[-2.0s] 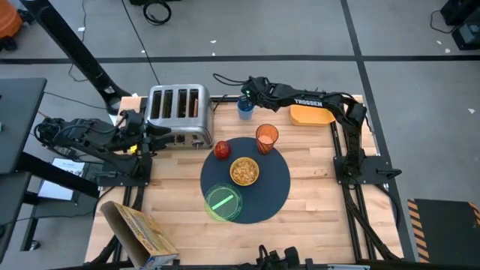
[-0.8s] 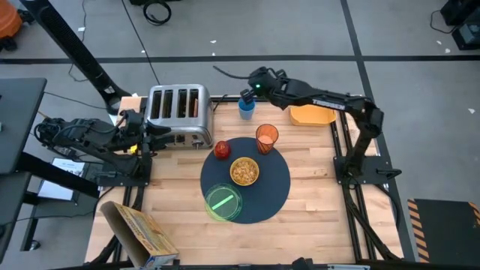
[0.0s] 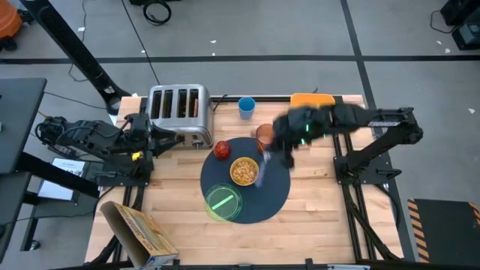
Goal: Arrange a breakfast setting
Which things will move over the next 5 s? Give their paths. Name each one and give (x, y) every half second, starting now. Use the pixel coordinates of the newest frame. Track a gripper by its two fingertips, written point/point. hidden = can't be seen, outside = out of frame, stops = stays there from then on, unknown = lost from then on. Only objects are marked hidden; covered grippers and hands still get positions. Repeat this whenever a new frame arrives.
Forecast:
spoon with lavender handle: (263, 170) (276, 202) (278, 198) (277, 193) (275, 194) (274, 196) (272, 197) (271, 198) (271, 194) (272, 187) (272, 184)
robot's left gripper: (178, 133)/(180, 141) (182, 142)/(182, 150) (183, 142)/(183, 150) (188, 141)/(188, 149) (190, 141)/(190, 149) (190, 141)/(190, 149) (190, 141)/(190, 150) (181, 141)/(181, 150) (177, 142)/(176, 152) (177, 142)/(176, 152) (177, 139)/(177, 148)
robot's right gripper: (264, 148)/(264, 147) (278, 195)/(278, 194) (277, 182)/(277, 181) (277, 176)/(276, 176) (274, 175)/(274, 173) (279, 180)/(280, 177) (272, 195)/(275, 194) (270, 194)/(275, 195) (271, 193)/(273, 193) (271, 184)/(273, 184) (270, 182)/(275, 182)

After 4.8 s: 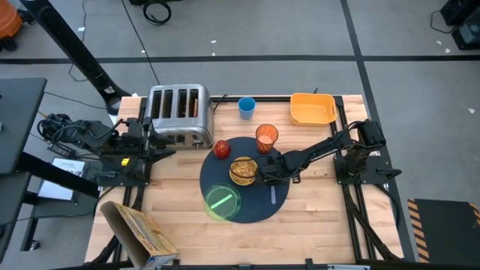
slice of brown toast: (196, 109) hidden hidden hidden hidden hidden hidden hidden hidden (221, 199) (221, 199)
robot's left gripper: (177, 142)/(176, 152) (176, 129)/(178, 139) (192, 109)/(202, 113) (194, 103)/(203, 104) (195, 101)/(200, 102) (196, 92)/(197, 92) (191, 100)/(192, 100) (204, 161)/(205, 161) (220, 199)/(221, 200) (227, 200)/(227, 200) (228, 198)/(228, 199)
robot's right gripper: (271, 183)/(274, 183) (270, 179)/(276, 178) (264, 160)/(269, 159) (268, 164)/(272, 162) (268, 165)/(273, 162) (270, 166)/(274, 163) (272, 171)/(275, 165) (278, 187)/(279, 180) (286, 220)/(286, 210) (284, 237)/(284, 228) (286, 239)/(286, 229)

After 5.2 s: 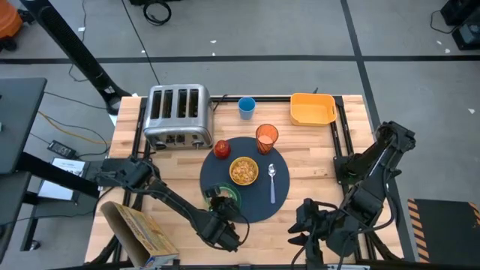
robot's left gripper: (227, 198)/(228, 200) (226, 199)/(228, 206) (230, 199)/(233, 207) (230, 192)/(233, 198) (237, 184)/(237, 185) (212, 164)/(212, 165) (211, 151)/(212, 152) (187, 154)/(187, 155) (178, 153)/(178, 154) (186, 161)/(186, 161) (186, 167)/(186, 167)
robot's right gripper: (288, 241)/(289, 233) (290, 244)/(288, 235) (291, 212)/(287, 201) (270, 204)/(269, 200) (270, 179)/(270, 179) (286, 171)/(286, 169) (279, 142)/(279, 141) (291, 144)/(290, 142) (302, 148)/(301, 146) (298, 149)/(298, 148) (297, 151)/(297, 150)

